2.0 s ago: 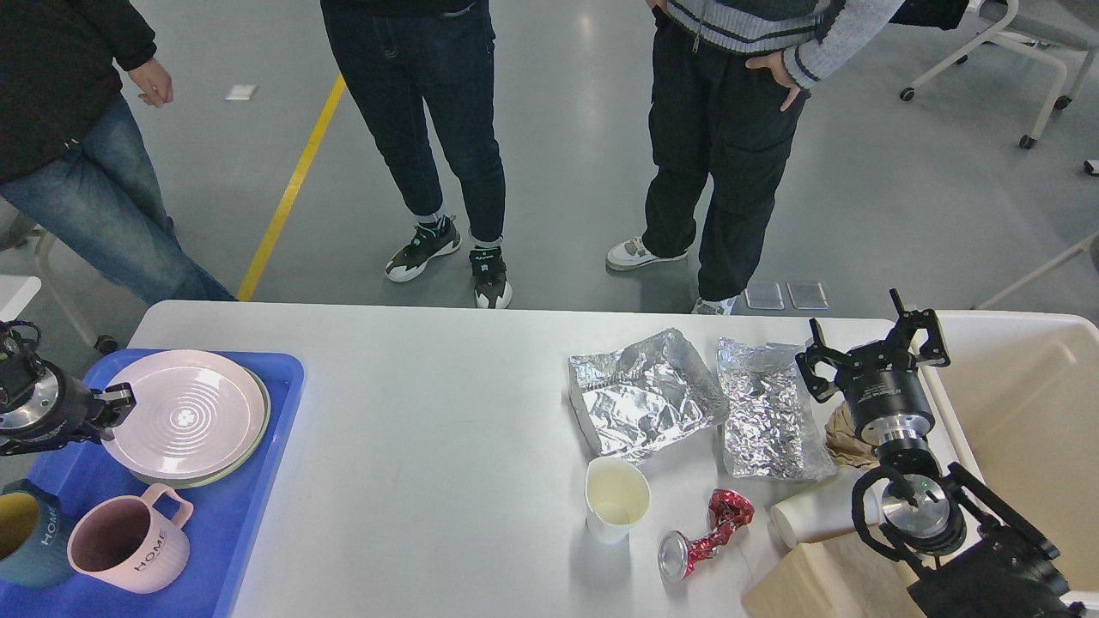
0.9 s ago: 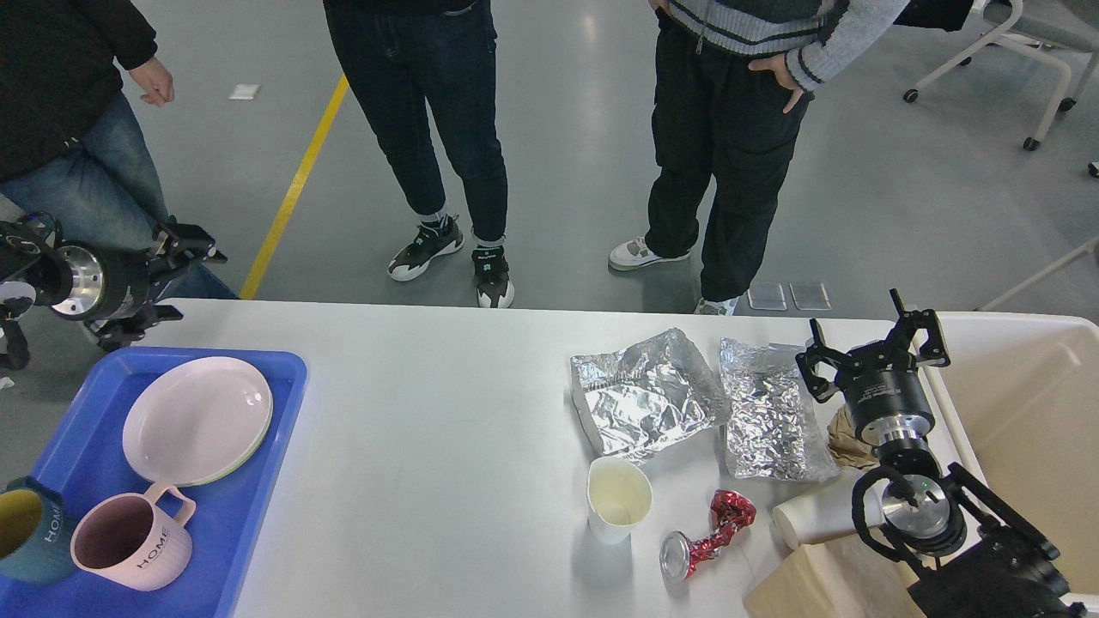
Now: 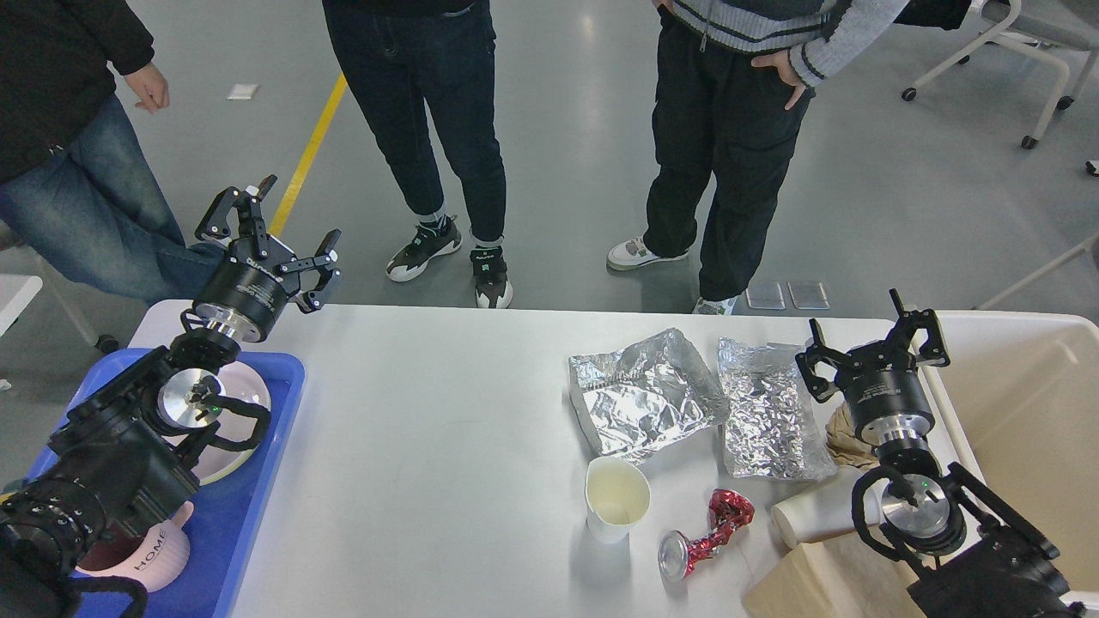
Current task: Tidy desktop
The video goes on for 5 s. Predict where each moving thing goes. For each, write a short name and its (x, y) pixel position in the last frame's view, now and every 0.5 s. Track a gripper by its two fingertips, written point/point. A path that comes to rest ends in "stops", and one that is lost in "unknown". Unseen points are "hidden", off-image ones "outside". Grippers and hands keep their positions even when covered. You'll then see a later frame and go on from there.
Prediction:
robot's left gripper: (279, 184)/(337, 231) (243, 238)/(312, 275) (248, 277)/(317, 308) (235, 274)/(307, 304) (177, 256)/(256, 283) (188, 280)/(268, 299) (224, 283)/(299, 306) stops
robot's right gripper: (885, 286)/(813, 314) (885, 286)/(813, 314) (885, 286)/(813, 314) (885, 286)/(813, 314) (885, 286)/(813, 314) (885, 287)/(813, 315) (885, 287)/(813, 314) (885, 286)/(813, 314) (885, 286)/(813, 314) (886, 283)/(814, 311) (981, 257)/(899, 283)

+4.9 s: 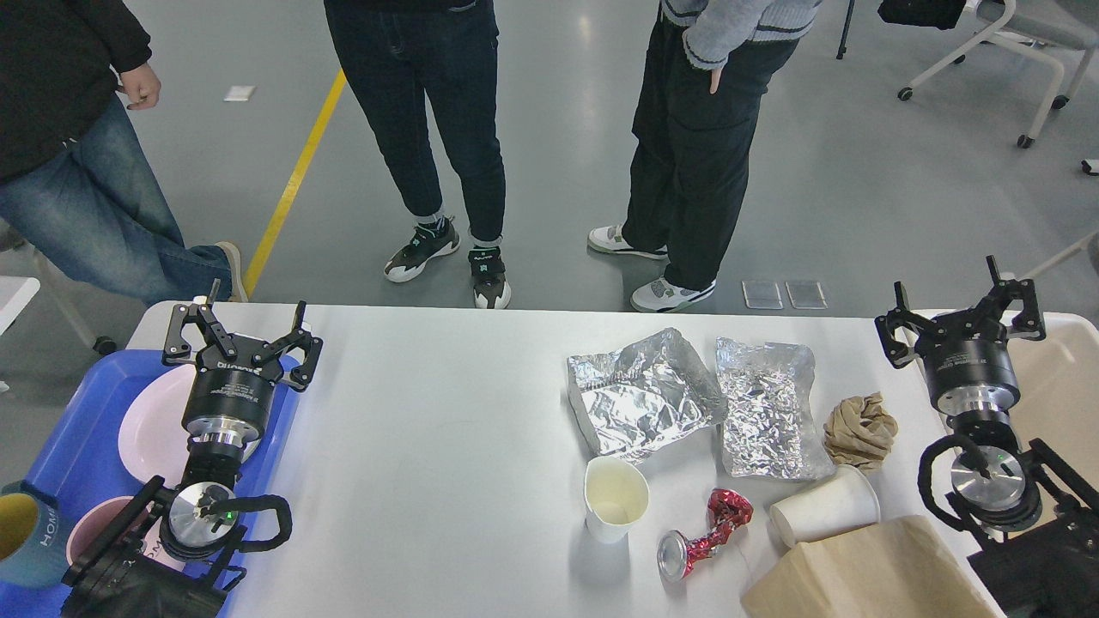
robot's right gripper: (984, 253)/(900, 279) (953, 286)/(877, 315) (945, 283)/(869, 312) (932, 270)/(858, 301) (930, 251)/(862, 296) (862, 226)/(853, 292) (791, 261)/(850, 302) (849, 342)/(955, 347) (878, 410)/(995, 412) (897, 431)/(1011, 459) (922, 542)/outside

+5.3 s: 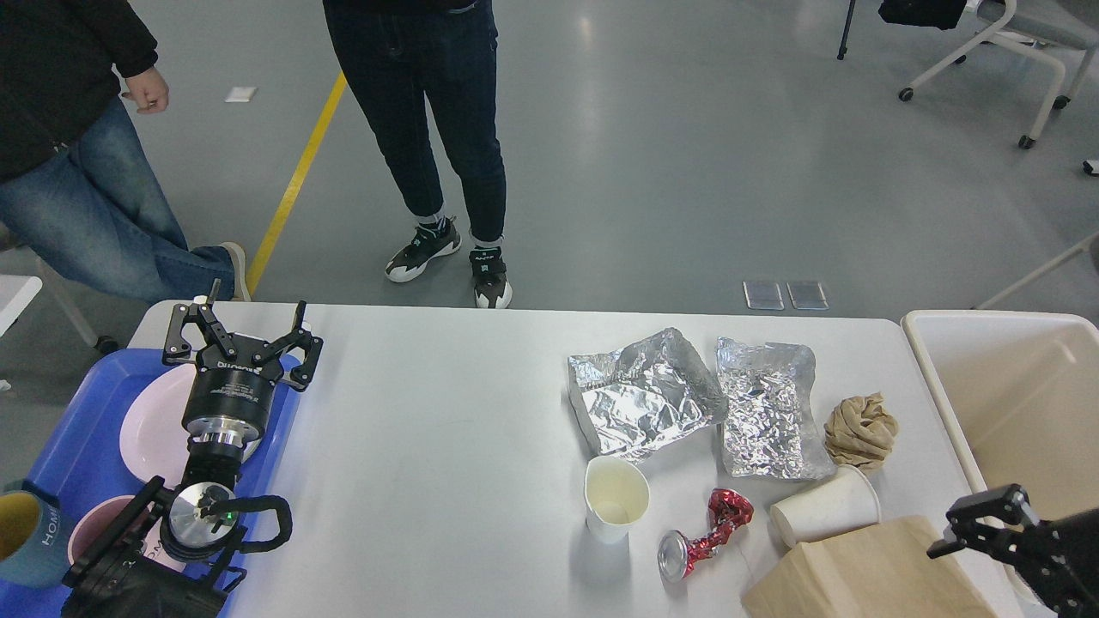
brown paper bag: (867, 579) (867, 579) (861, 581) (851, 583) (869, 581) (930, 571) (998, 503) (1041, 415) (1063, 412) (1068, 440) (1064, 469)
robot's right gripper: (928, 554)/outside outside outside outside outside outside (1096, 487)/(1096, 487) outside outside outside outside

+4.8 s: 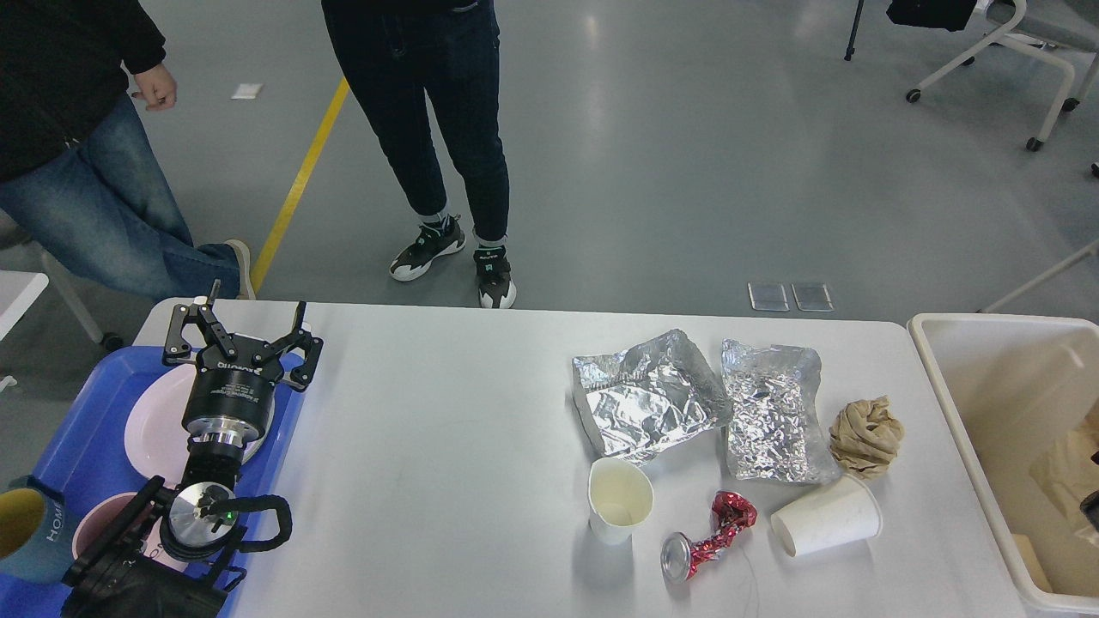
brown paper bag: (1068, 469) (1057, 470) (1053, 469) (1041, 522) (1036, 535) stops
robot's right gripper: outside (1089, 517)/(1089, 517) (1038, 509)/outside (1054, 493)/outside (1041, 456)/outside (953, 369)/(1048, 399) (887, 349)/(1004, 358) (824, 394)/(941, 391) (765, 413)/(861, 417) (751, 418)/(827, 427) (709, 445)/(769, 444)

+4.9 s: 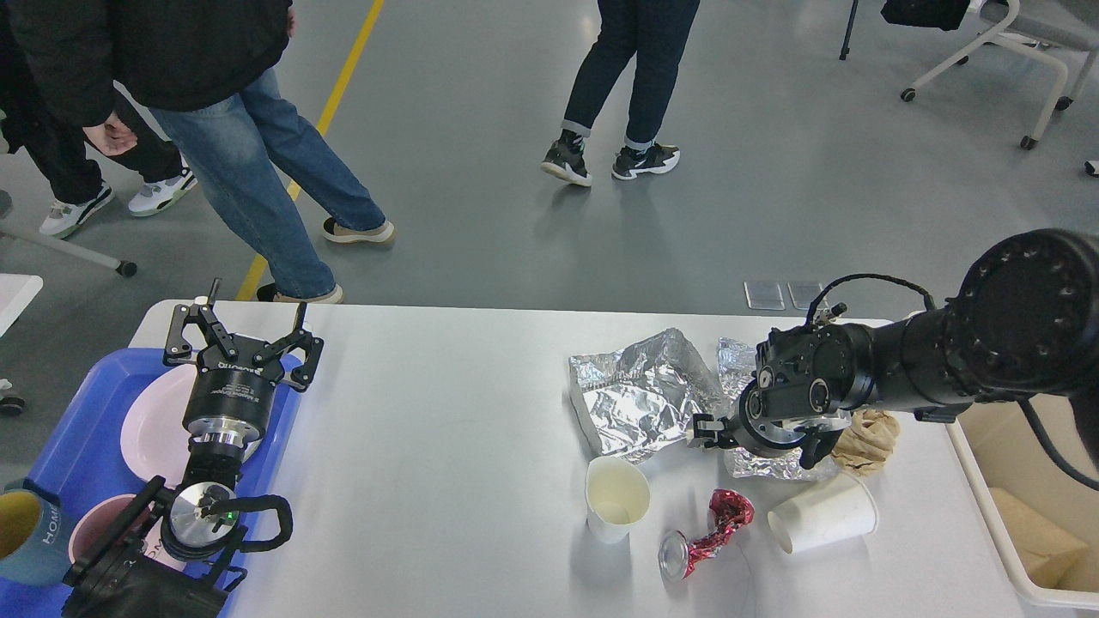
flat crinkled foil sheet: (768, 410) (768, 410) (768, 410) (772, 410) (776, 403) (796, 378) (830, 323) (897, 262) (1023, 230) hidden hidden
robot's right gripper: (708, 446)/(769, 446) (705, 451)/(764, 449) (715, 451)/(752, 450) (732, 452)/(732, 452) (731, 451)/(731, 451) (748, 415)/(748, 415) (773, 358)/(773, 358) (828, 300)/(828, 300) (944, 250)/(944, 250) outside outside

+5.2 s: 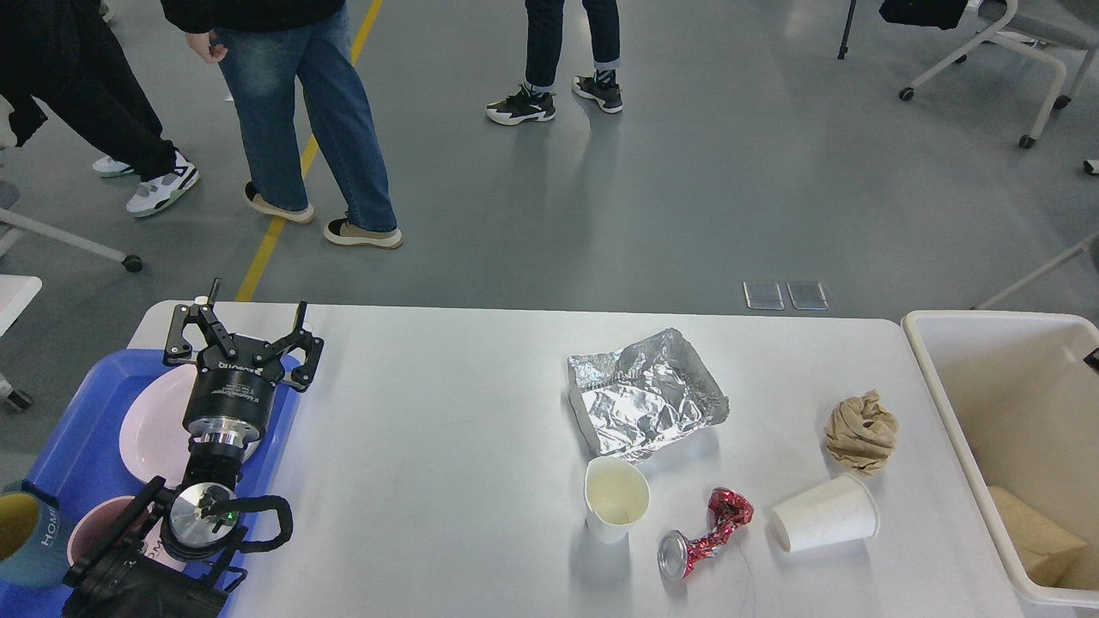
flat crinkled foil sheet: hidden (1087, 443) (1077, 446) (1030, 475) (991, 469) stops
robot's right gripper: outside (1035, 457)/(1035, 457) (1008, 431)/(1076, 479) (1030, 421)/(1097, 471) (966, 337)/(1045, 368) (887, 246)/(986, 257) (804, 306)/(915, 300) (795, 318)/(905, 312) (768, 347)/(860, 350) (698, 387)/(761, 426) (649, 412)/(697, 461)

